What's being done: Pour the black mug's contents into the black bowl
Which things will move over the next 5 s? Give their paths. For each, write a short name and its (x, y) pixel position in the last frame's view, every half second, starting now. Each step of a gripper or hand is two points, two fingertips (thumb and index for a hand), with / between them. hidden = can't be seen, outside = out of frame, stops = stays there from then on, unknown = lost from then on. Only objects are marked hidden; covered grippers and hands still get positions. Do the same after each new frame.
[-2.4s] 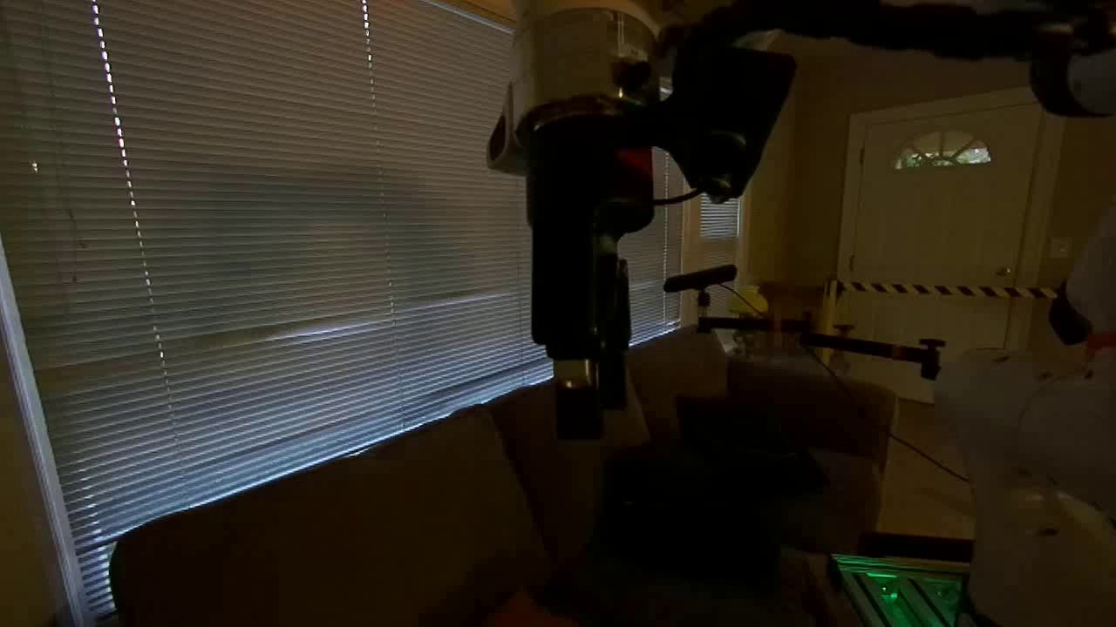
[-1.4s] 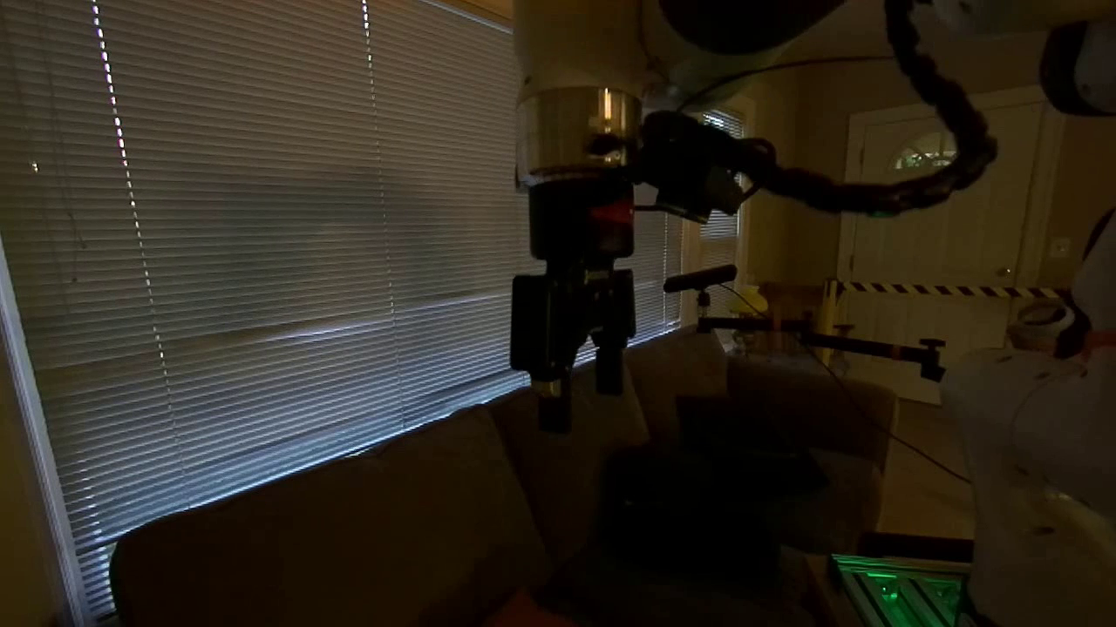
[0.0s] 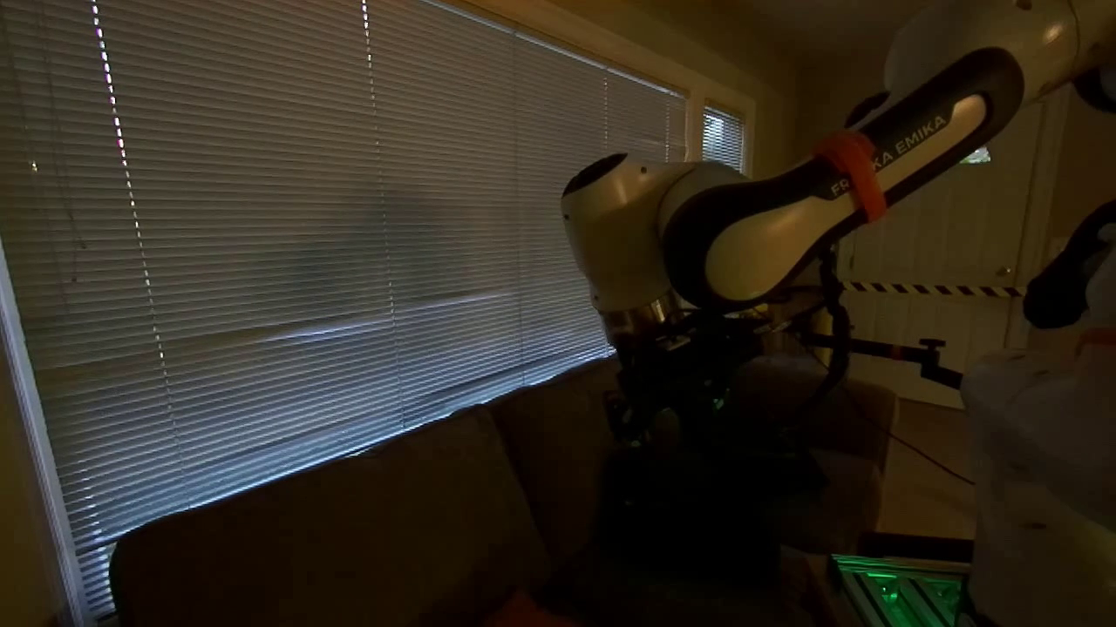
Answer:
human hand: outside outside (1018, 313)/(1001, 326) (1001, 331)/(983, 345) outside outside outside outside outside outside outside
gripper: (710, 422)/(650, 452) (719, 441)/(656, 464) (714, 501)/(653, 511) (677, 531)/(622, 542) (653, 550)/(597, 551) (662, 555)/(607, 547) (645, 561)/(588, 556) (658, 565)/(602, 557) (645, 580)/(593, 563) (638, 599)/(587, 579) (609, 618)/(561, 593)

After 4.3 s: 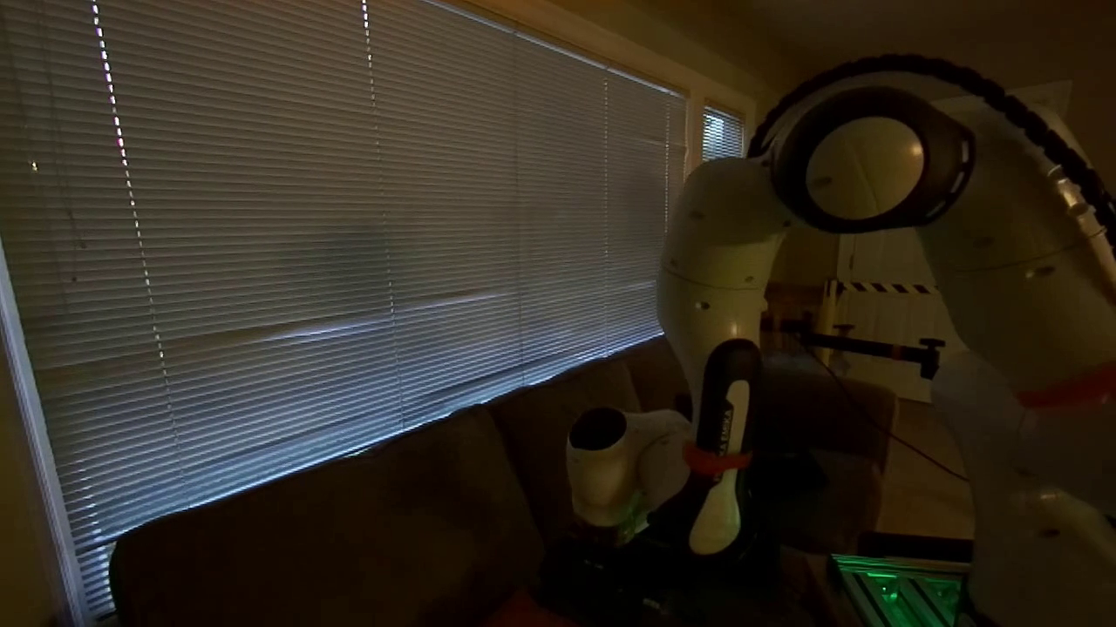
human hand: outside outside outside (1071, 329)/(1050, 340) (1082, 317)/(1061, 330) (1084, 311)/(1063, 324) (1083, 315)/(1062, 327) (1081, 316)/(1060, 328) (1077, 317)/(1056, 329) stops
gripper: (639, 599)/(588, 579) (629, 604)/(578, 582) outside/(541, 615) outside outside outside outside outside outside outside outside

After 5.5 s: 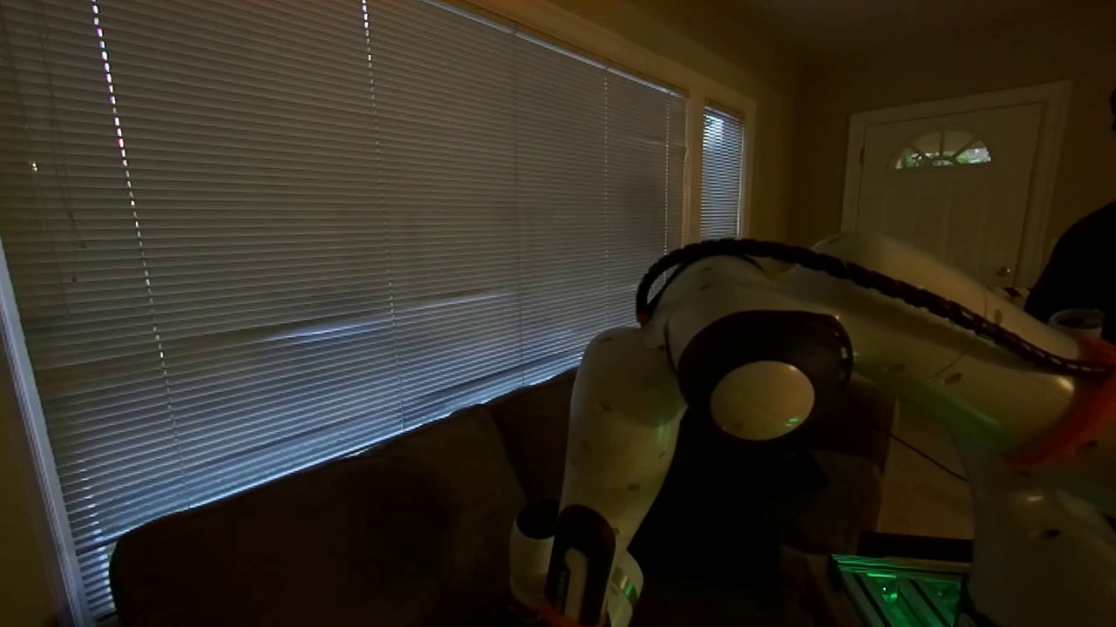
human hand: (1078, 326)/(1057, 338) (1079, 326)/(1058, 338) (1075, 298)/(1054, 311) (1070, 268)/(1049, 282) (1073, 240)/(1051, 255) (1085, 214)/(1063, 230) (1097, 197)/(1078, 212) outside outside outside outside
gripper: outside outside outside outside (512, 623)/(504, 616) (478, 605)/(470, 597) (433, 582)/(426, 573) (418, 581)/(411, 571) (421, 587)/(414, 578) outside outside

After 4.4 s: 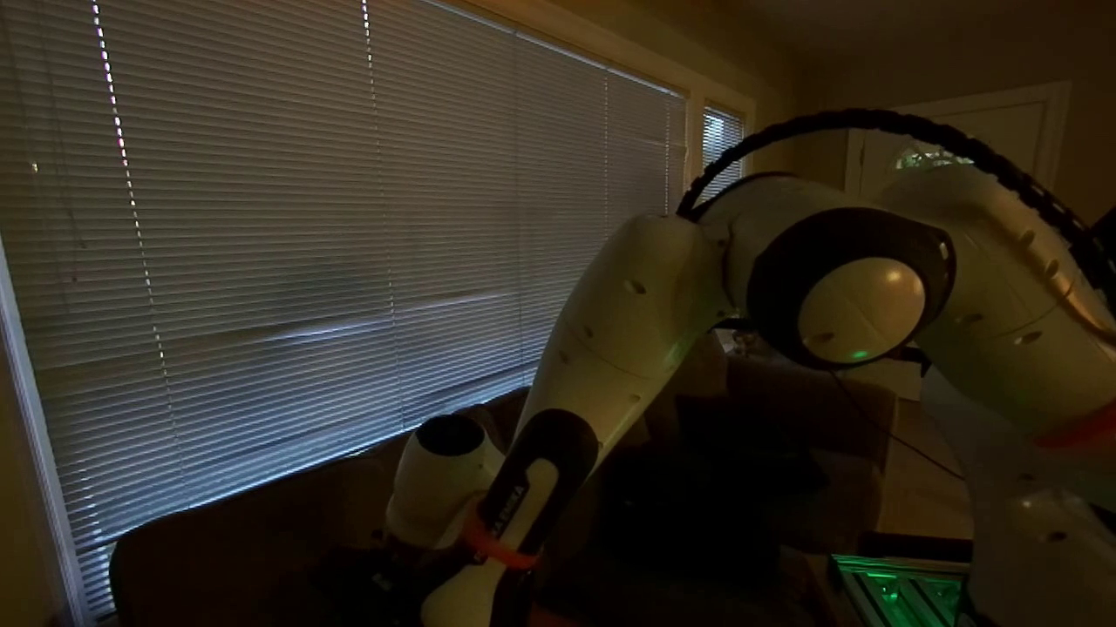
gripper: outside/(384, 620) outside outside outside outside outside outside outside outside outside outside

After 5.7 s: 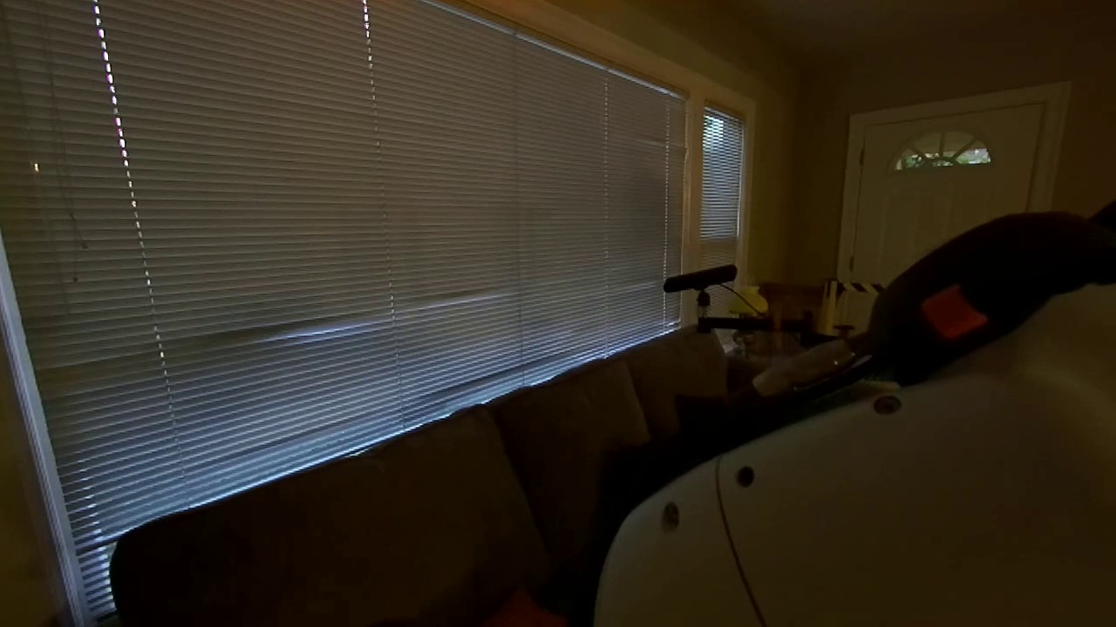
human hand: outside (1020, 254)/(996, 266) (1028, 254)/(1000, 271) (1029, 257)/(1001, 273) (1030, 254)/(1002, 273) (1034, 253)/(1005, 275) (1041, 272)/(1013, 289) (1042, 274)/(1014, 292) stops

